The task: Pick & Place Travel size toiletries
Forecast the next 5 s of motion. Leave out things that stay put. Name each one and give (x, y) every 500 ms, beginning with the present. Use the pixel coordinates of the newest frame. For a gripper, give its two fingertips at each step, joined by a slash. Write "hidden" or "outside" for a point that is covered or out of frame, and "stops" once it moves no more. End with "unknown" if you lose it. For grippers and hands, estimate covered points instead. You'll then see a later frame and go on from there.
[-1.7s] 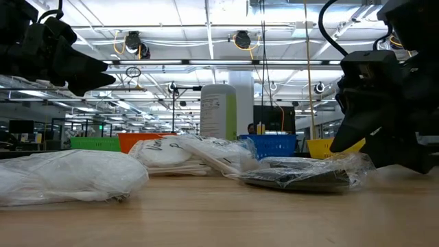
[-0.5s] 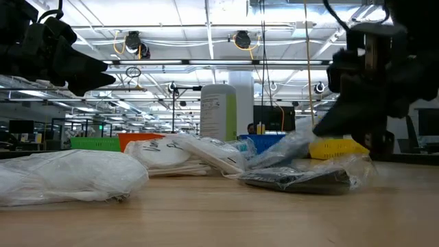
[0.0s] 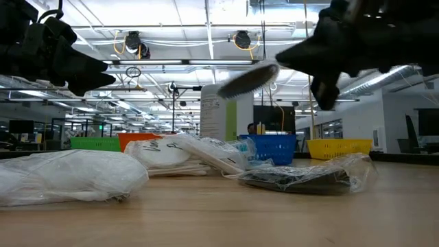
plastic-wrapped black folding hairbrush: (248, 81) (253, 109) (258, 123) (261, 125) (265, 128) (267, 132) (268, 132) (268, 132) (267, 132) (264, 133) (256, 131)
robot's right gripper: (288, 57)/(288, 57) (264, 86)/(264, 86) (273, 104)/(273, 104) (277, 108)/(277, 108) (274, 107)/(277, 109) (265, 86)/(273, 93) (268, 61)/(273, 70) (260, 94)/(263, 98) (261, 104)/(262, 107) (270, 117)/(272, 118) (259, 100)/(260, 100)

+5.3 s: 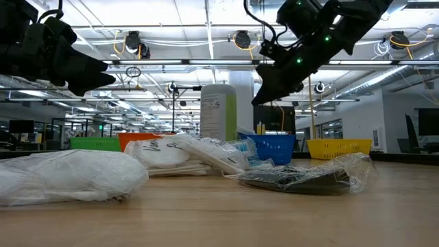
plastic-wrapped black folding hairbrush: (303, 178) (303, 178) (303, 178) (303, 178) (302, 177) (295, 150) (276, 60) (265, 98) (268, 124) (270, 133) (270, 133)
robot's right gripper: (257, 96)/(259, 96) (252, 119)/(252, 119) (254, 26)/(247, 40) (351, 120)/(319, 115) (376, 145)/(331, 138) (349, 141)/(348, 141) (310, 10)/(310, 10) (279, 78)/(279, 78) (279, 104)/(279, 104) (273, 96)/(275, 97) (292, 47)/(293, 55)

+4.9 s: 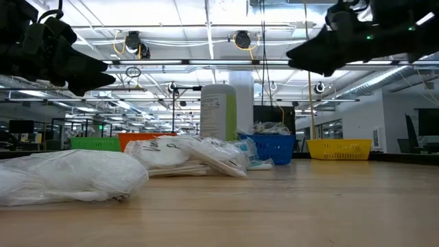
soft white toiletry packet: (67, 178) (67, 178) (67, 178) (67, 178) (67, 178) (67, 178) (68, 177) (87, 136) (133, 40) (137, 54) (117, 99)
robot's left gripper: (118, 80)/(110, 68) (118, 80)/(110, 68) (118, 80)/(110, 68) (119, 70)/(112, 52) (122, 57)/(107, 32) (101, 89)/(45, 64) (92, 185)/(40, 192) (41, 140)/(31, 137) (145, 16)/(145, 16) (136, 57)/(136, 57) (119, 105)/(121, 105)
robot's right gripper: (284, 44)/(286, 53) (333, 30)/(325, 42) (353, 39)/(344, 49) (342, 65)/(336, 72) stops

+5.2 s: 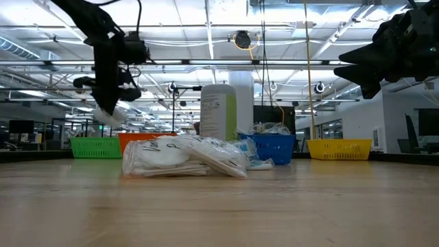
soft white toiletry packet: (110, 117) (103, 128) (96, 139) (95, 144) stops
vanity pack of cotton pads and swabs: (210, 155) (210, 155) (210, 155) (210, 155) (210, 155) (210, 155) (211, 156) (211, 158) (209, 155) (210, 95) (178, 56)
vanity pack of cotton pads and swabs: (165, 157) (165, 157) (165, 157) (165, 157) (165, 157) (165, 157) (165, 157) (164, 157) (160, 157) stops
toothbrush and toothpaste packet: (227, 155) (227, 155) (227, 155) (227, 155) (227, 155) (227, 155) (227, 155) (226, 155) (216, 155) (208, 155) (208, 155)
robot's left gripper: (111, 116)/(111, 116) (104, 123)/(109, 125) (97, 119)/(109, 126) (120, 119)/(133, 122) (171, 101)/(173, 93) (195, 73)/(195, 63) (210, 128)/(208, 128) (205, 148)/(201, 152) (204, 148)/(203, 149) (211, 81)/(211, 81) (171, 41)/(171, 41)

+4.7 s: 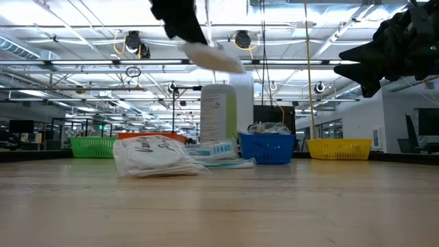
vanity pack of cotton pads and swabs: (212, 57) (155, 55) (130, 98) (101, 133) stops
robot's left gripper: (204, 48)/(204, 48) (152, 48)/(152, 48) (127, 88)/(127, 88) (105, 127)/(105, 127) (103, 126)/(110, 127) (123, 108)/(135, 104) (147, 63)/(149, 46) (173, 105)/(163, 99) (170, 119)/(166, 115) (162, 150)/(153, 149) (159, 150)/(153, 149)

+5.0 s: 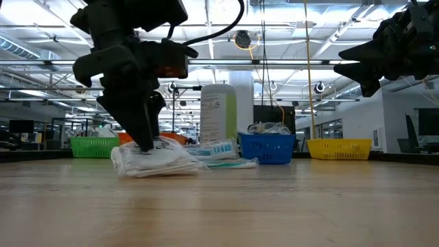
vanity pack of cotton pads and swabs: (155, 158) (156, 116) (158, 73) (134, 76) (102, 108) (104, 133) stops
robot's left gripper: (159, 150)/(153, 149) (163, 123)/(162, 122) (169, 52)/(168, 52) (124, 65)/(125, 65) (111, 108)/(111, 108) (107, 136)/(107, 136) (104, 133)/(108, 135) (116, 102)/(128, 101) (167, 56)/(166, 37) (201, 104)/(201, 99) (194, 148)/(199, 149)

